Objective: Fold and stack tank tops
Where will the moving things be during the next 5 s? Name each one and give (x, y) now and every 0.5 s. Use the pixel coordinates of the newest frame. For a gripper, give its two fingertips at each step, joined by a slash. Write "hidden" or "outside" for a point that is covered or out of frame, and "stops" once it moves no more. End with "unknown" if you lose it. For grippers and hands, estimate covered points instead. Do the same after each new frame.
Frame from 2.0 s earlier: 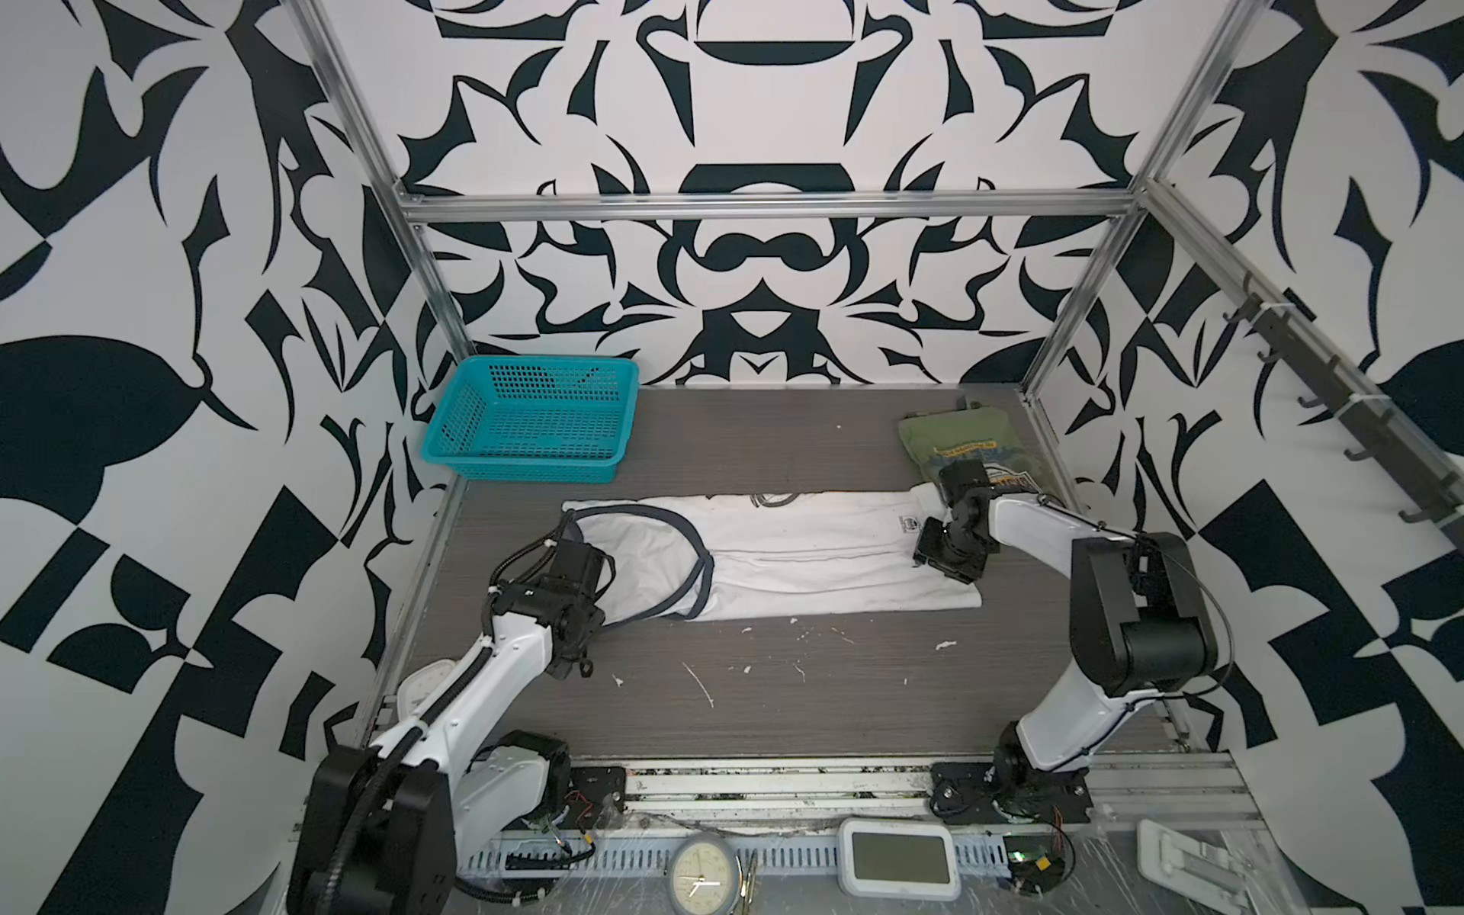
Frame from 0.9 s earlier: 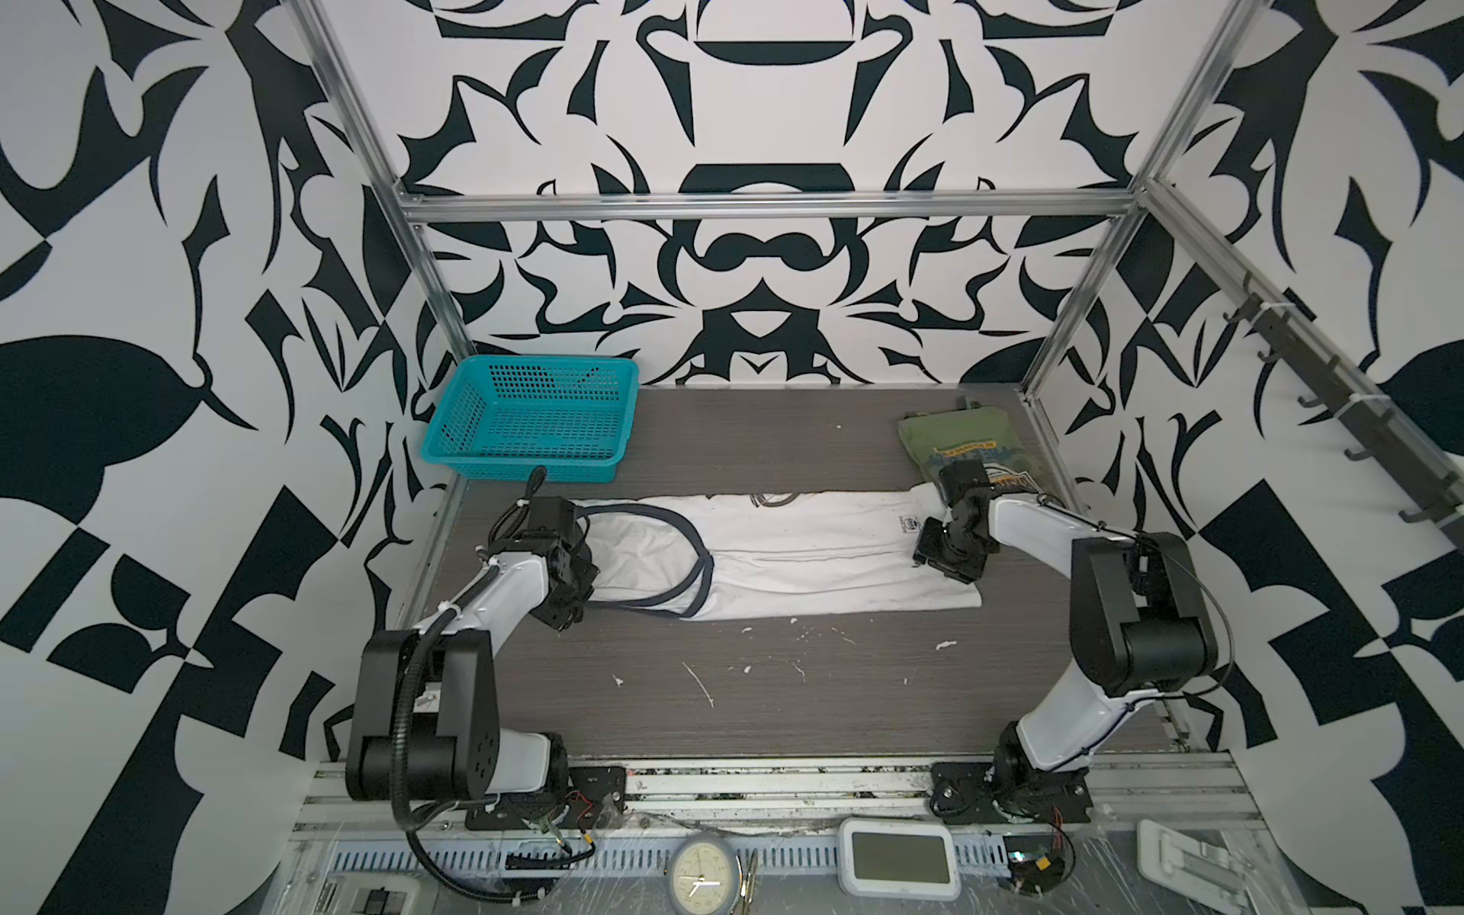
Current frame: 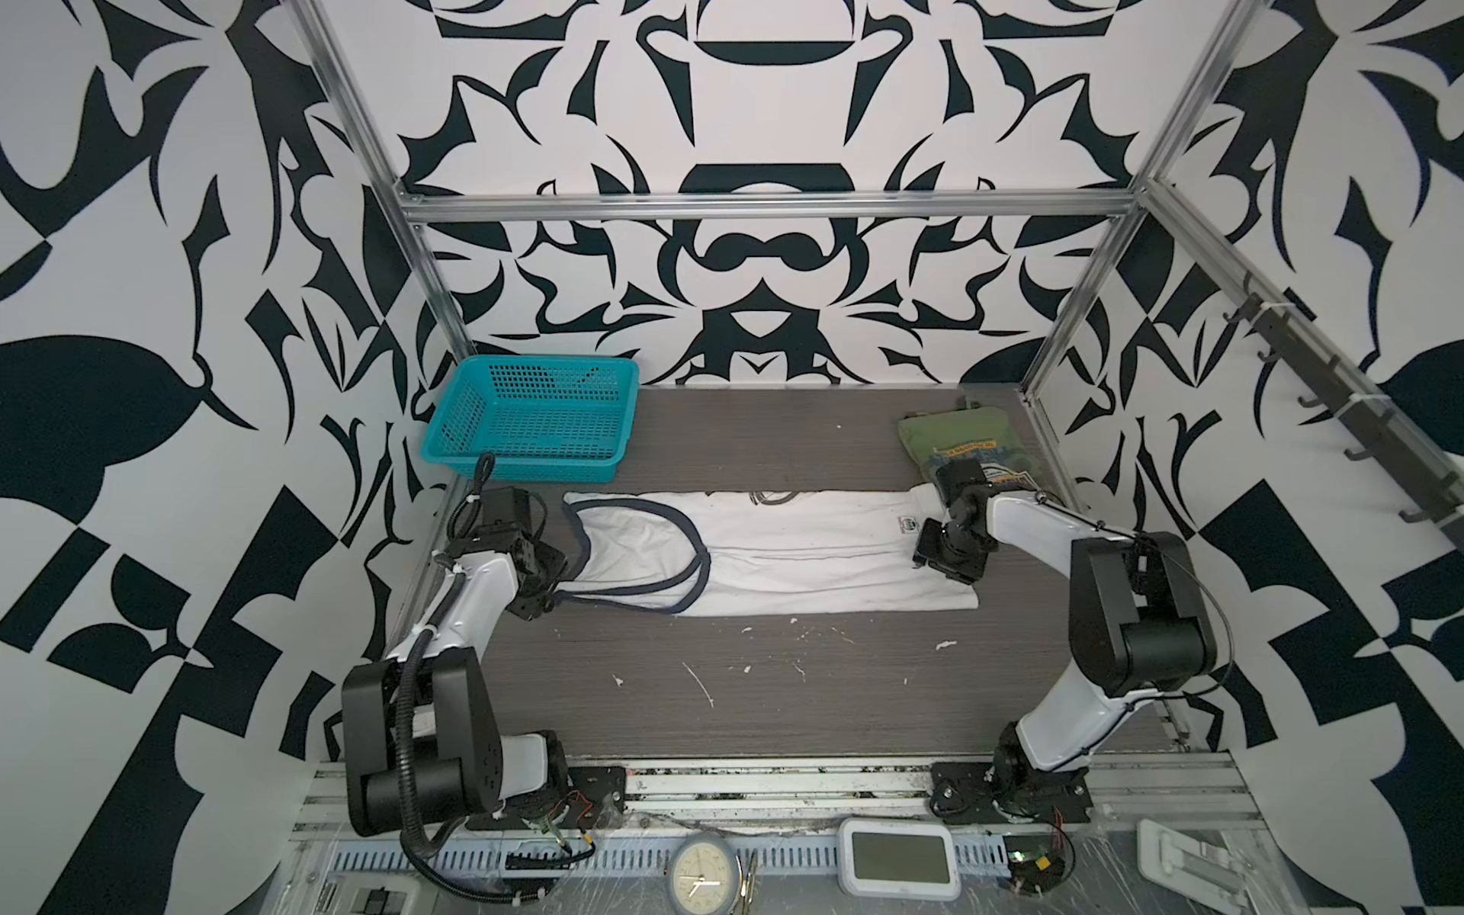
white tank top with navy trim: (766, 554) (766, 554) (776, 566) (791, 577) (821, 581) stops
robot's left gripper: (540, 598)/(555, 573) (575, 594)/(605, 561) (616, 593)/(643, 573) (650, 563)/(676, 552) (681, 488)/(709, 485) (629, 452)/(654, 447) (633, 478)/(658, 470) (645, 477)/(661, 471) (646, 436)/(652, 436) (652, 447)/(663, 447) (652, 438)/(672, 436)
robot's right gripper: (918, 563)/(945, 574) (880, 525)/(919, 534) (860, 539)/(892, 542) (859, 598)/(894, 598) (855, 642)/(891, 644) (857, 643)/(893, 647) (857, 645)/(893, 648) (858, 645)/(893, 649) (858, 644)/(893, 649) (849, 647)/(885, 650) (846, 654)/(882, 657)

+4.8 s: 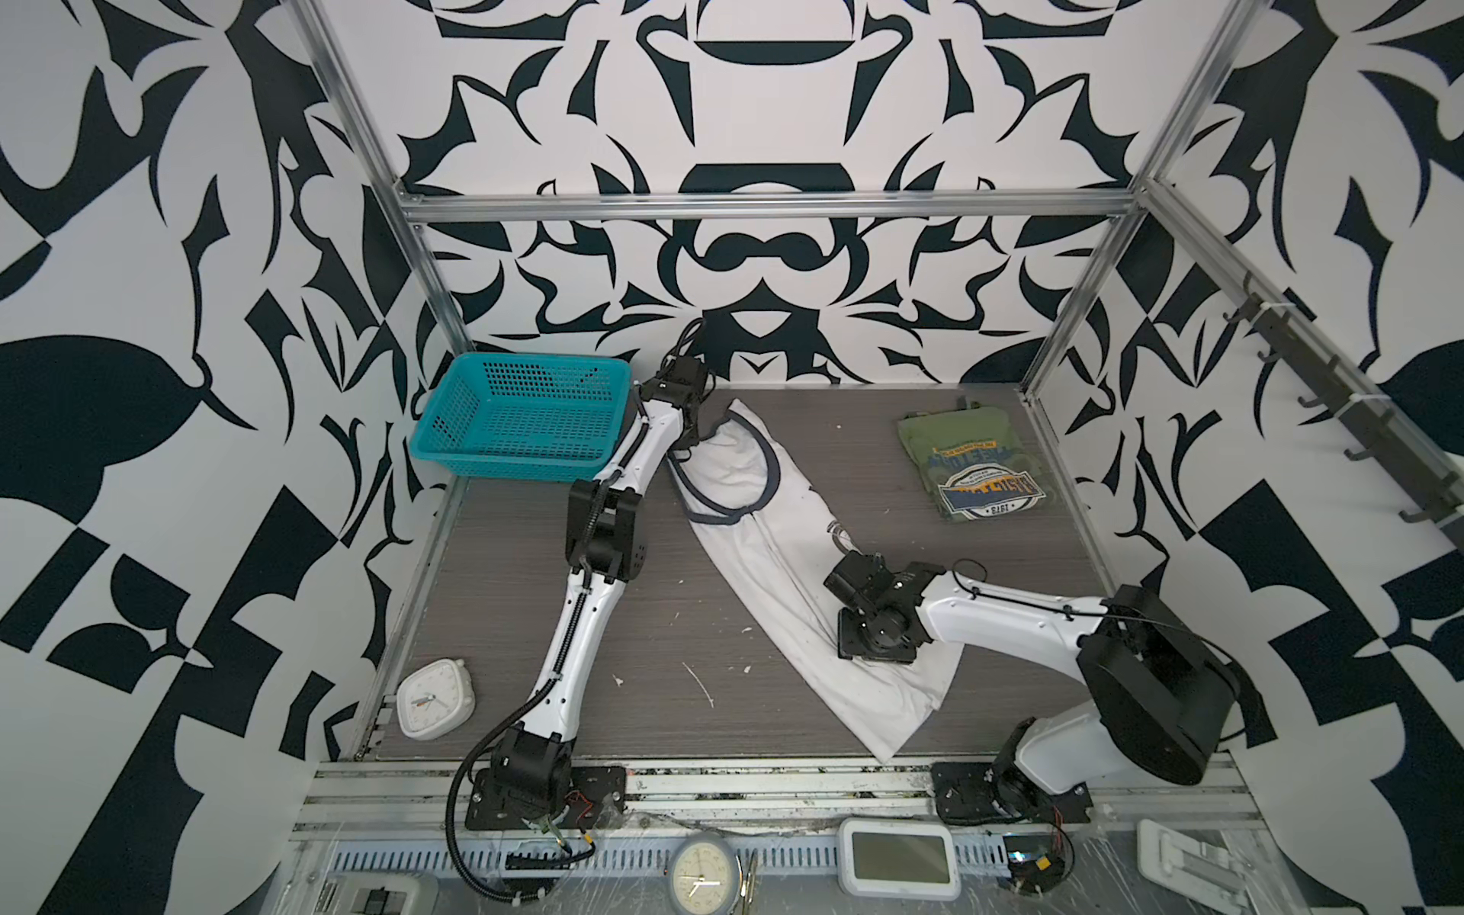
white tank top with navy trim: (814, 572) (817, 581) (823, 591) (818, 592) (798, 584) (778, 576) (766, 572) (766, 572) (766, 572) (762, 557) (758, 514)
robot's left gripper: (654, 441)/(669, 440) (643, 439)/(681, 432) (656, 422)/(703, 409) (700, 501)/(730, 492) (703, 461)/(730, 452) (703, 440)/(739, 430) (680, 494)/(732, 480) (680, 700)/(728, 691) (695, 739)/(729, 731) (712, 714)/(716, 714) (718, 559)/(721, 559)
robot's right gripper: (845, 651)/(881, 654) (841, 660)/(884, 665) (854, 671)/(898, 676) (864, 657)/(909, 663) (833, 669)/(877, 672) (769, 676)/(813, 673) (852, 674)/(890, 679) (863, 707)/(890, 712) (852, 716)/(865, 719) (842, 694)/(843, 695) (817, 556)/(817, 557)

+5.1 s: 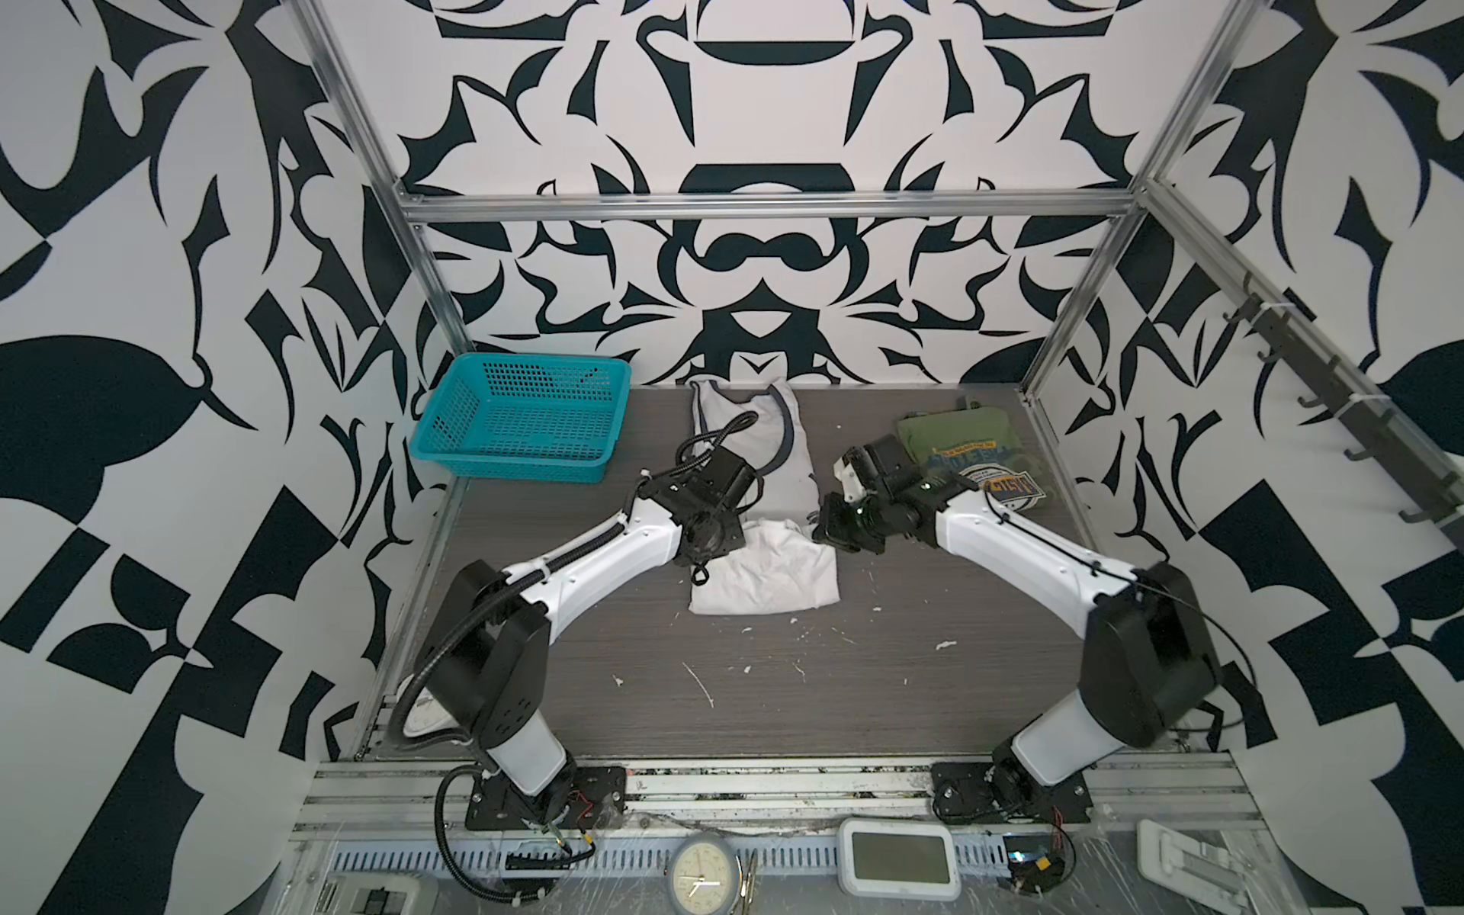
white tank top with navy trim: (757, 503) (753, 485) (755, 480) (755, 480) (755, 480) (755, 480) (760, 492) (769, 510) (779, 528) (778, 523) (774, 507)
robot's left gripper: (715, 542)/(717, 542) (710, 483)/(712, 483) (692, 475)/(715, 466) (660, 513)/(702, 494) (678, 572)/(718, 552) (692, 562)/(718, 548) (707, 572)/(709, 571) (717, 607)/(719, 606) (727, 577)/(732, 575) (734, 493)/(738, 490) (724, 460)/(731, 452)
robot's right gripper: (813, 536)/(814, 536) (805, 495)/(805, 496) (790, 474)/(813, 480) (817, 508)/(850, 517) (812, 555)/(841, 566) (803, 558)/(818, 563) (815, 577)/(816, 578) (839, 613)/(840, 614) (841, 583)/(842, 584) (829, 500)/(830, 501) (818, 468)/(820, 469)

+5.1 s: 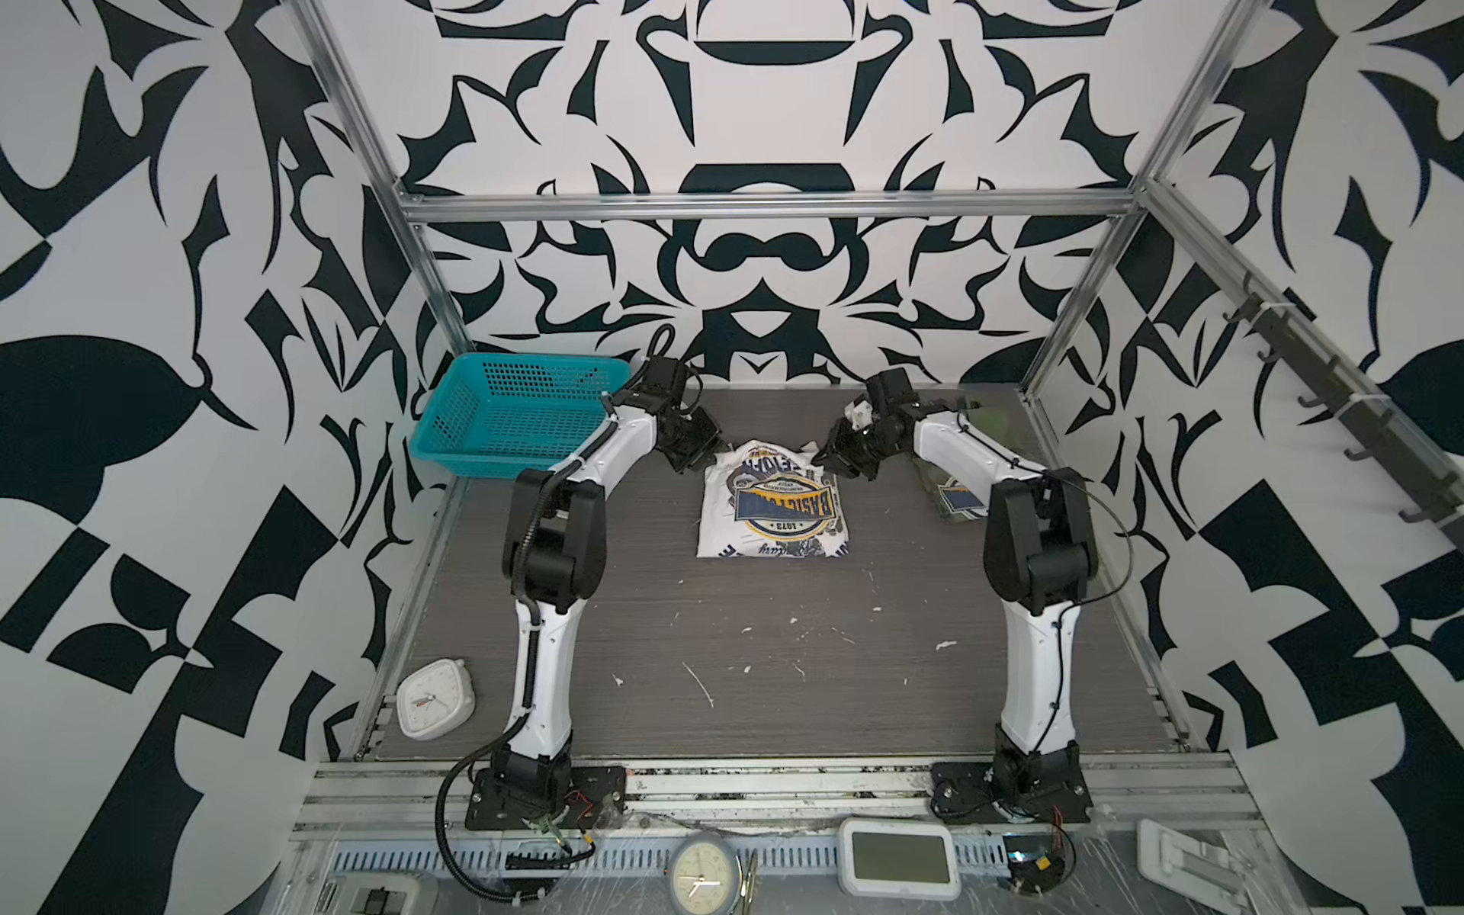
white tank top with navy trim: (773, 503) (771, 501) (771, 501) (771, 483) (762, 471) (761, 471) (760, 471) (781, 467) (865, 448) (919, 442) (900, 471)
robot's left gripper: (718, 458)/(729, 447) (696, 458)/(724, 438) (730, 457)/(750, 446) (717, 445)/(736, 434) (702, 441)/(730, 425) (676, 459)/(719, 434) (693, 488)/(721, 470) (736, 484)/(739, 481) (829, 451)/(832, 449) (880, 443)/(883, 441) (856, 481)/(859, 479)
robot's right gripper: (813, 460)/(820, 465) (815, 446)/(837, 457) (785, 465)/(803, 470) (786, 448)/(808, 453) (816, 434)/(830, 441) (806, 446)/(839, 459) (786, 468)/(814, 478) (807, 477)/(808, 477) (903, 446)/(905, 447) (968, 442)/(970, 443) (941, 487)/(943, 488)

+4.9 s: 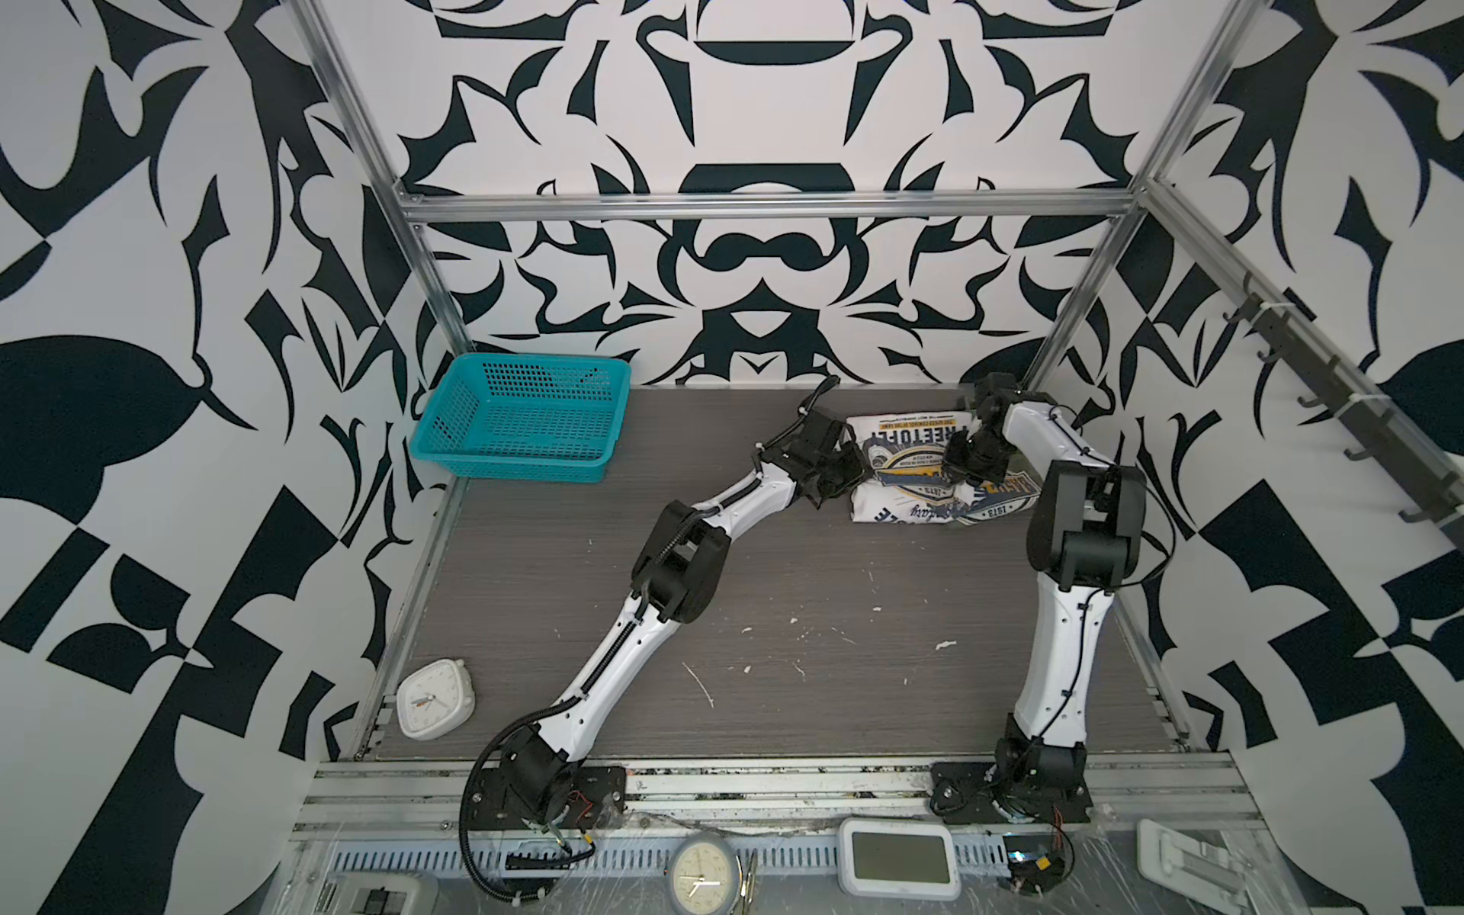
white tank top with navy trim: (917, 469) (851, 476) (843, 432) (864, 406) (892, 458) (893, 476) (907, 467) (930, 457) (974, 453) stops
folded green tank top: (963, 467) (904, 480) (891, 480) (883, 480) (883, 480) (883, 480) (898, 472) (920, 461) (960, 453) stops
robot's left gripper: (868, 472)/(871, 470) (799, 465)/(802, 463) (784, 426)/(788, 423) (823, 383)/(827, 381) (853, 466)/(857, 464) (813, 474)/(847, 458) (739, 477)/(791, 462) (624, 504)/(681, 488) (528, 522)/(588, 502) (510, 535)/(570, 516) (514, 531)/(572, 513)
robot's right gripper: (954, 481)/(956, 482) (881, 494)/(883, 494) (868, 433)/(870, 434) (907, 401)/(908, 402) (937, 485)/(939, 486) (937, 459)/(972, 479) (868, 475)/(915, 480) (922, 470)/(966, 479) (954, 468)/(1011, 480) (929, 536)/(988, 540) (928, 537)/(986, 538)

